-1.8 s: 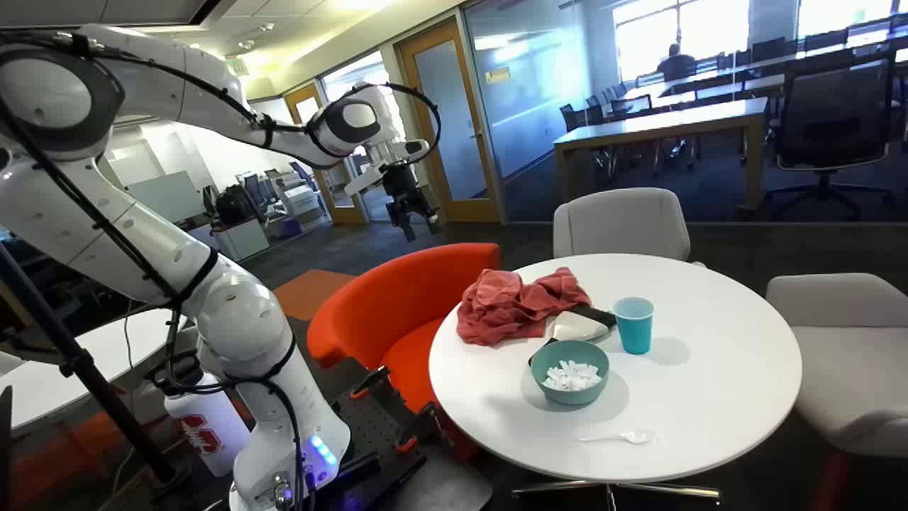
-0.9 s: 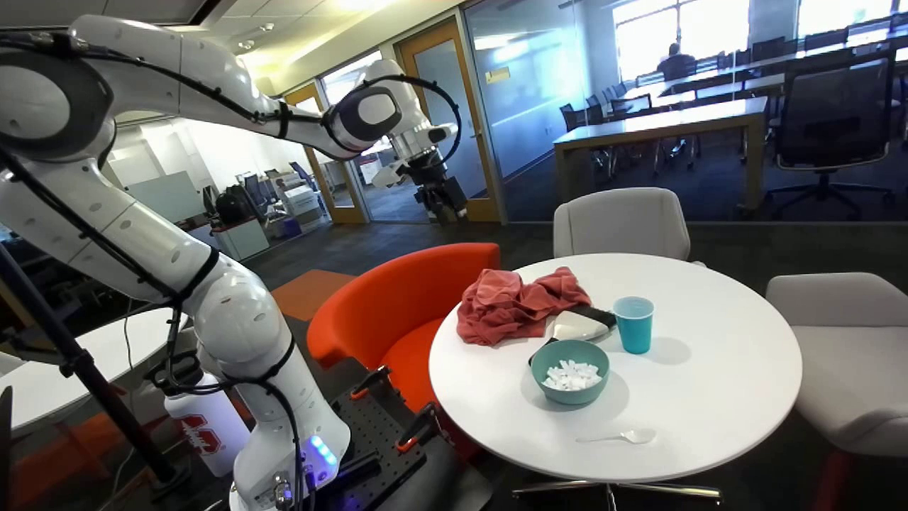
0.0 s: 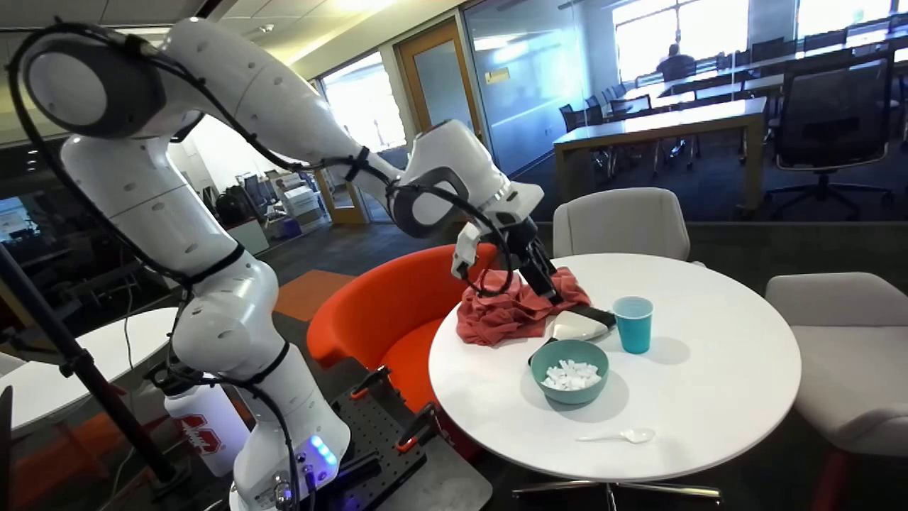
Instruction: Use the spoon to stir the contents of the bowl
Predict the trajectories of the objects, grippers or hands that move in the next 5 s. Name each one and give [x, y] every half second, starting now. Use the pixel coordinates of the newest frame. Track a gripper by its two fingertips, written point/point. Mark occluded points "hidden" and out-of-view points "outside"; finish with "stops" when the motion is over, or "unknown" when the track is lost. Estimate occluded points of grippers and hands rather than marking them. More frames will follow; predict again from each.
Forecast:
white plastic spoon: [620, 437] [620, 437] [620, 437] [620, 437] [620, 437] [620, 437] [620, 437] [620, 437] [618, 435] [614, 432] [608, 423]
gripper: [562, 301]/[554, 275] [582, 368]/[585, 333] [581, 374]/[584, 340] [579, 413]/[580, 379] [593, 439]/[590, 402] [599, 449]/[594, 413] [604, 456]/[599, 426] [603, 456]/[598, 428] [601, 440]/[598, 430] [597, 437]/[597, 433] [593, 431]/[593, 427]

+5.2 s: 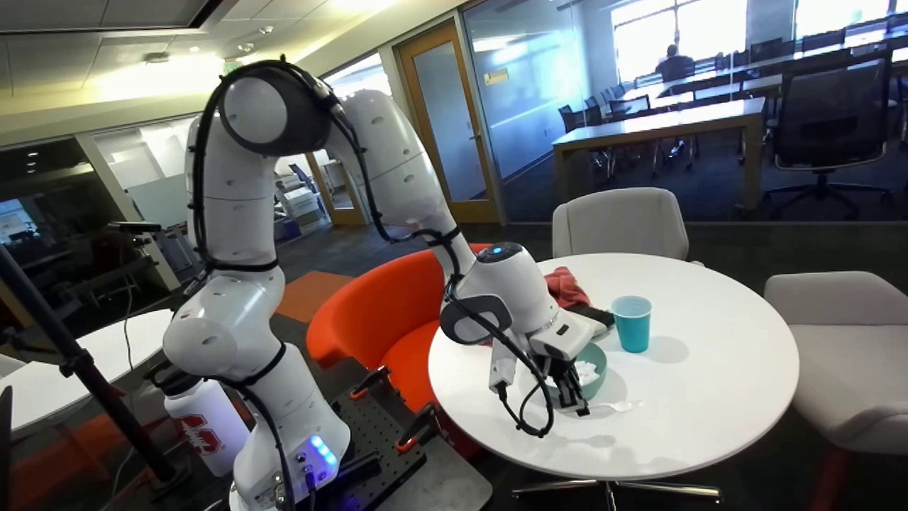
white plastic spoon: [603, 407] [572, 379] [553, 364] [544, 357] [523, 338] [523, 326] [527, 334] [543, 321] [557, 310] [558, 327] [555, 350]
gripper: [586, 413]/[585, 409] [552, 374]/[551, 371] [539, 372]/[536, 370] [530, 372]/[527, 370] [514, 344]/[510, 343] [516, 322]/[511, 323] [523, 332]/[518, 333] [544, 315]/[539, 318] [562, 296]/[558, 298] [567, 312]/[563, 314] [563, 334]/[560, 336]

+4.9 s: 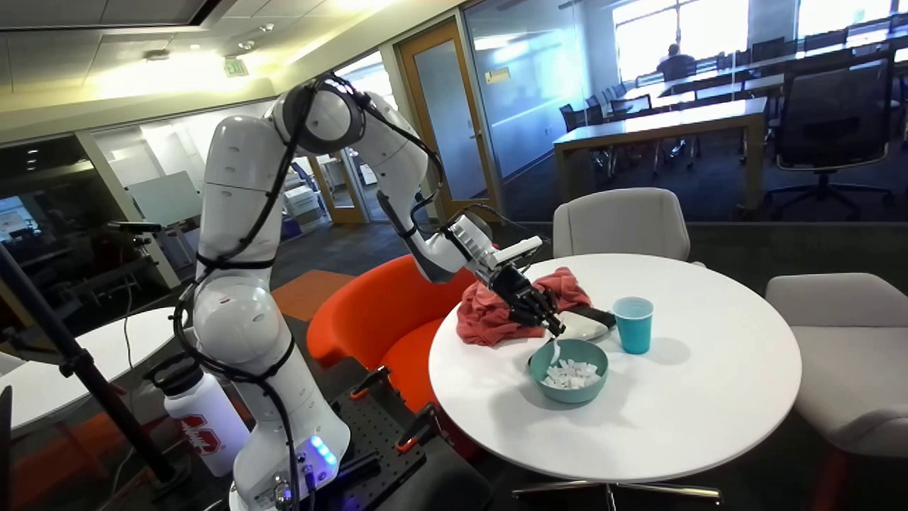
white plastic spoon: [555, 349] [556, 353] [554, 360] [556, 368] [566, 372] [576, 367] [585, 361] [582, 358] [574, 357] [573, 360] [572, 364]
gripper: [563, 331]/[560, 333] [563, 334]/[560, 336] [559, 342]/[556, 345] [560, 361]/[556, 363] [569, 368]/[565, 371] [577, 358]/[574, 361] [589, 349]/[586, 352] [586, 347]/[583, 350] [577, 349]/[574, 351] [564, 360]/[561, 362] [569, 362]/[565, 364]

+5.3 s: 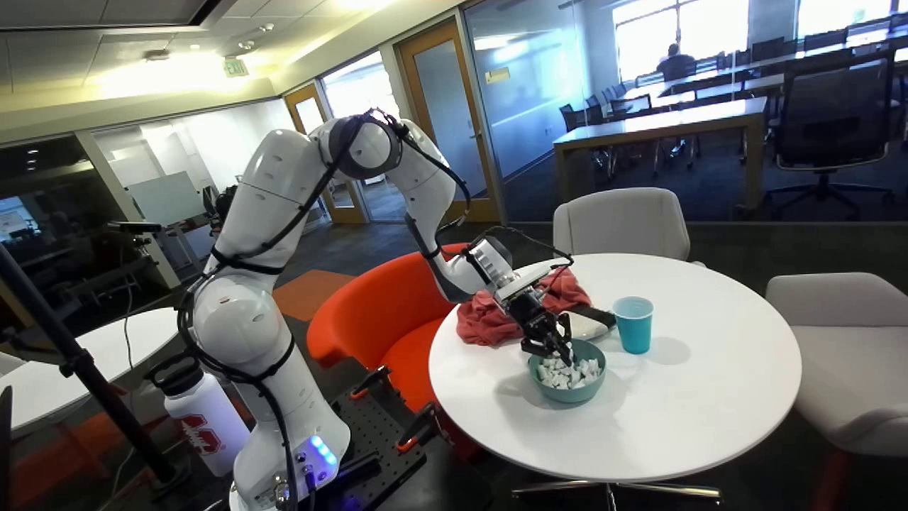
white plastic spoon: [572, 366] [578, 361] [587, 352] [590, 356] [587, 357] [580, 352] [576, 350] [579, 355] [583, 359] [583, 368] [579, 381]
teal bowl of white pieces: [567, 370] [567, 370] [567, 370] [567, 370] [574, 369] [582, 359] [586, 351] stops
gripper: [575, 361]/[571, 364] [580, 354]/[576, 357] [588, 343]/[584, 346] [591, 349]/[588, 352] [588, 351]/[585, 354] [583, 345]/[581, 347] [572, 342]/[569, 345] [568, 334]/[565, 338] [571, 339]/[568, 342] [594, 372]/[589, 375] [582, 380]/[578, 382]

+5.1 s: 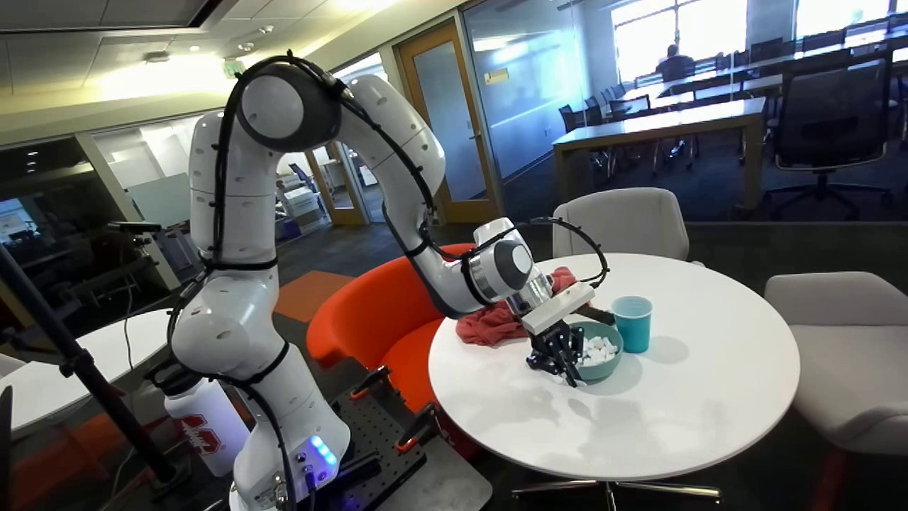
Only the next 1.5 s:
white plastic spoon: [579, 383] [552, 403] [543, 421] [543, 422]
gripper: [579, 381]/[575, 383] [552, 401]/[549, 403] [558, 402]/[548, 412] [566, 370]/[547, 392]

